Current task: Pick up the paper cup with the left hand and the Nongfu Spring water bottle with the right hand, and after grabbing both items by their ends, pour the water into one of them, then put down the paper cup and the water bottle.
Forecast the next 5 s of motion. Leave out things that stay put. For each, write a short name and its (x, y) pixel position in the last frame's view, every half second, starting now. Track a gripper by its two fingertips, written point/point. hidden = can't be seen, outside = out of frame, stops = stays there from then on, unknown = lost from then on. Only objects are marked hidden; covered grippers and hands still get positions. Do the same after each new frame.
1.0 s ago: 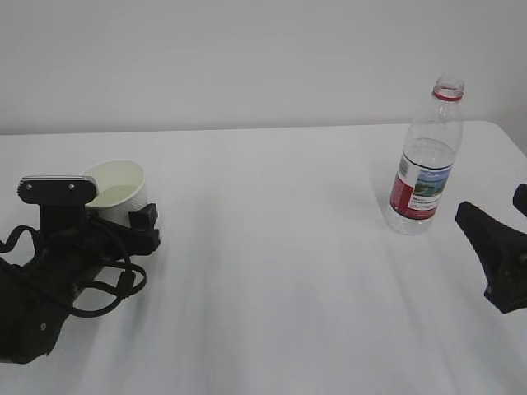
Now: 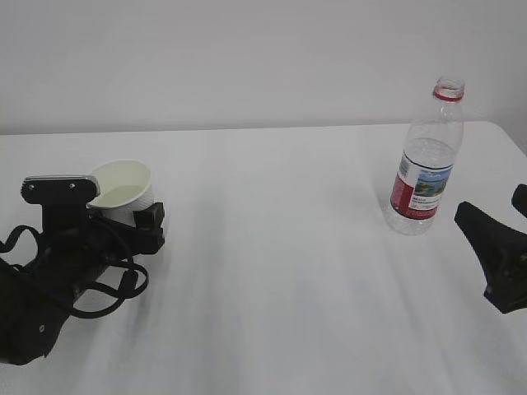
robot's left gripper: (112, 212)/(160, 210) (108, 235)/(157, 237) (100, 237)/(150, 239) (108, 255)/(151, 259) (105, 192)/(146, 197) (53, 113)/(95, 105) (40, 71)/(83, 61) (2, 99)/(48, 97) outside/(3, 137) outside outside
robot's right gripper: (464, 213)/(514, 196) (464, 213)/(514, 196) (464, 213)/(514, 196) (477, 207)/outside (466, 195)/(516, 183) (446, 158)/(493, 149) (493, 114)/outside outside outside outside outside

